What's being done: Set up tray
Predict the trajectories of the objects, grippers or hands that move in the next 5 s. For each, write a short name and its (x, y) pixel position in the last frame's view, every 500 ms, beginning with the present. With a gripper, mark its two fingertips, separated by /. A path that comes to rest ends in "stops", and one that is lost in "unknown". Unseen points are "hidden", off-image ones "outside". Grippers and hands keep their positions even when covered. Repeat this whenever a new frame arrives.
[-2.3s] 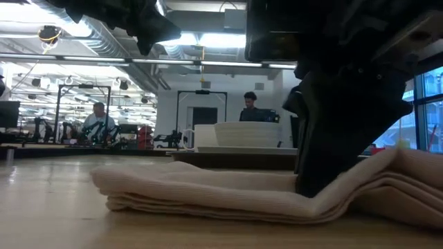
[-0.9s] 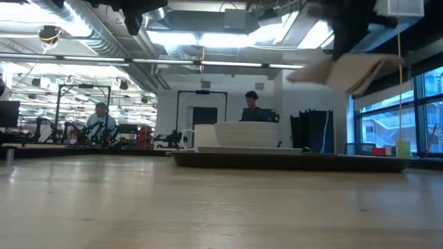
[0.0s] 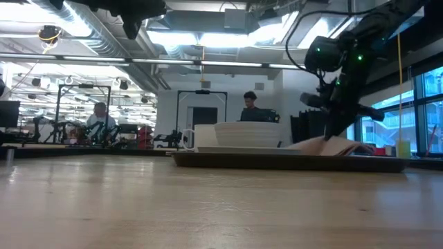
folded beige napkin: (330, 147) (327, 151) (324, 152) (323, 151) (323, 151) (323, 152) (322, 153) (320, 153) (319, 153) (316, 154) (313, 154)
dark serving tray: (290, 161) (290, 161) (290, 161) (290, 161) (290, 161) (290, 161) (290, 161) (290, 161) (290, 161) (286, 161) (280, 161)
robot's left gripper: (166, 12)/(165, 7) (165, 17)/(165, 13) (165, 17)/(165, 13) (165, 18)/(165, 13) (166, 23)/(166, 19) (166, 23)/(166, 20) (166, 24)/(166, 20) (166, 25)/(166, 22) stops
robot's right gripper: (326, 140)/(326, 140) (323, 153)/(324, 153) (320, 153)/(326, 154) (300, 117)/(307, 117) (315, 136)/(317, 136) (322, 155)/(323, 155) (329, 163)/(329, 163) (329, 162)/(328, 162) (307, 139)/(307, 139) (320, 152)/(321, 152) (314, 165)/(314, 165)

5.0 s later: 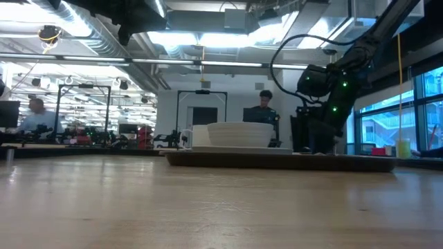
robot's right gripper: (314, 165)/(314, 165) (310, 160)/(311, 160) (312, 161)/(313, 160) (300, 133)/(302, 135) (275, 71)/(281, 85) (352, 63)/(385, 86) outside outside outside outside outside

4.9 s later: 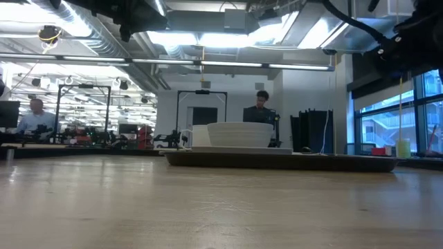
gold spoon: hidden hidden hidden hidden hidden hidden hidden (344, 53) (318, 68) (304, 100) (300, 131)
robot's right gripper: outside outside outside outside outside outside outside (343, 63)/(344, 64) (293, 62)/(293, 63) (284, 96)/(284, 97) (290, 126)/(290, 126)

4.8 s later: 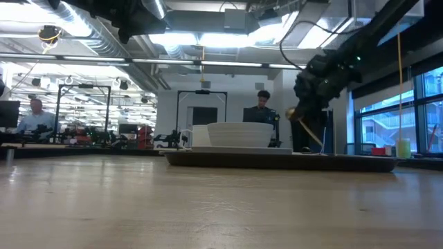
gold spoon: (302, 124) (301, 137) (302, 147) (302, 152) stops
robot's right gripper: (289, 119)/(290, 120) (291, 134)/(292, 135) (294, 143)/(296, 146) (296, 146)/(300, 149) (292, 98)/(294, 101) (314, 56)/(316, 58) (390, 54)/(391, 55) outside outside outside outside

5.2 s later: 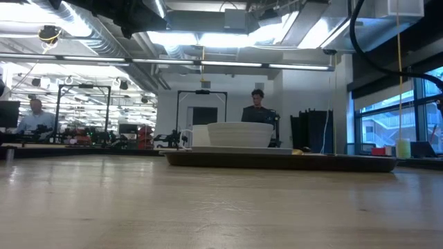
gold fork: hidden (426, 98) (363, 86) (345, 117) (328, 147) (328, 149) (327, 152) (325, 154) (322, 154) stops
robot's right gripper: outside outside (346, 85)/(346, 85) (330, 118)/(330, 118) (322, 148)/(322, 148) (327, 152)/(327, 152) (326, 152)/(326, 152) (328, 162)/(330, 162) (326, 162)/(333, 162) (312, 135)/(322, 136) (312, 66)/(321, 72)

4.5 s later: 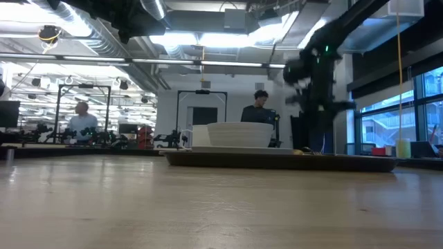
robot's right gripper: (312, 135)/(322, 136) (312, 66)/(321, 72) (431, 43)/outside outside outside outside outside outside outside outside outside

